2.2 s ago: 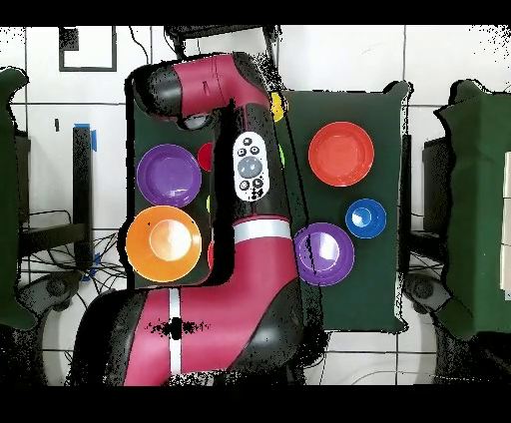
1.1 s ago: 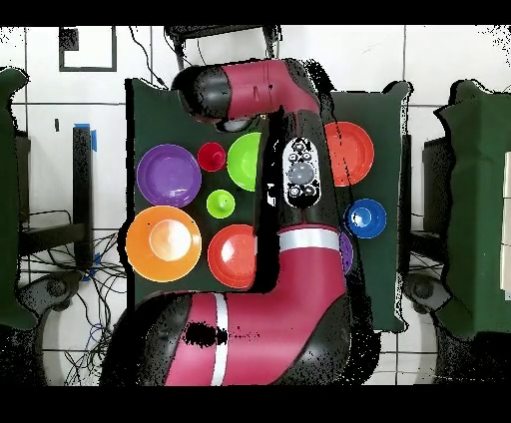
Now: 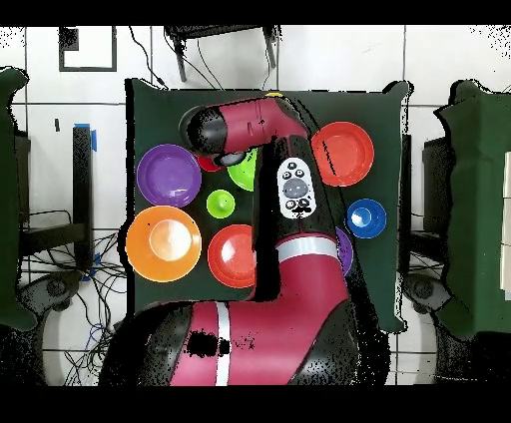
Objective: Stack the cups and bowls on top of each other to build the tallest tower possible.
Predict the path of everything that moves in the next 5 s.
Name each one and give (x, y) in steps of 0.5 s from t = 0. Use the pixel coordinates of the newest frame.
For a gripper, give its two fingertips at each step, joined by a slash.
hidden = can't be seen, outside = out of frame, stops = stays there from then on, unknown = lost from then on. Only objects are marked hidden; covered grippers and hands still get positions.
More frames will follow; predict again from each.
gripper: (229, 149)/(243, 142) (228, 155)/(242, 147) (226, 159)/(240, 151) (222, 159)/(235, 151) (218, 159)/(231, 151) (217, 159)/(230, 151) (214, 164)/(227, 156) (212, 165)/(225, 157) (211, 161)/(223, 153) stops

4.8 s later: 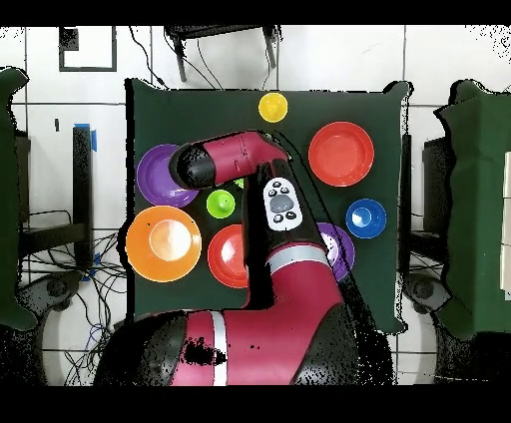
small red cup: hidden hidden hidden hidden hidden hidden hidden (172, 83) (186, 77) (193, 69) (189, 65)
gripper: (210, 159)/(223, 151) (211, 159)/(224, 151) (219, 152)/(220, 152) (219, 149)/(219, 149) (219, 147)/(219, 147) (214, 138)/(214, 138) (203, 111)/(203, 111) (186, 78)/(186, 78) (196, 72)/(196, 72) (211, 61)/(211, 61) (202, 56)/(202, 56)

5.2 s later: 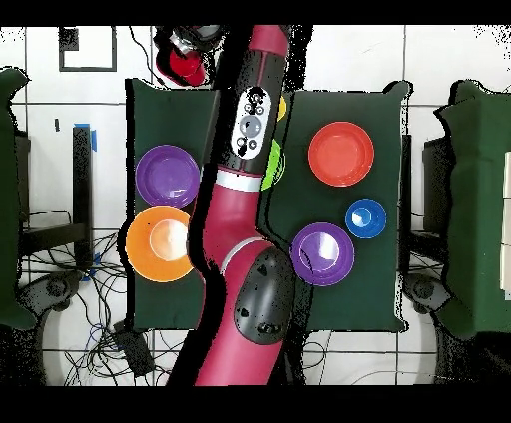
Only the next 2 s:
small red cup: (186, 65) (194, 53) (208, 44) (211, 42) (212, 40)
gripper: (197, 54)/(197, 54) (206, 41)/(206, 41) (219, 30)/(219, 30) (219, 28)/(219, 28) (221, 25)/(221, 25)

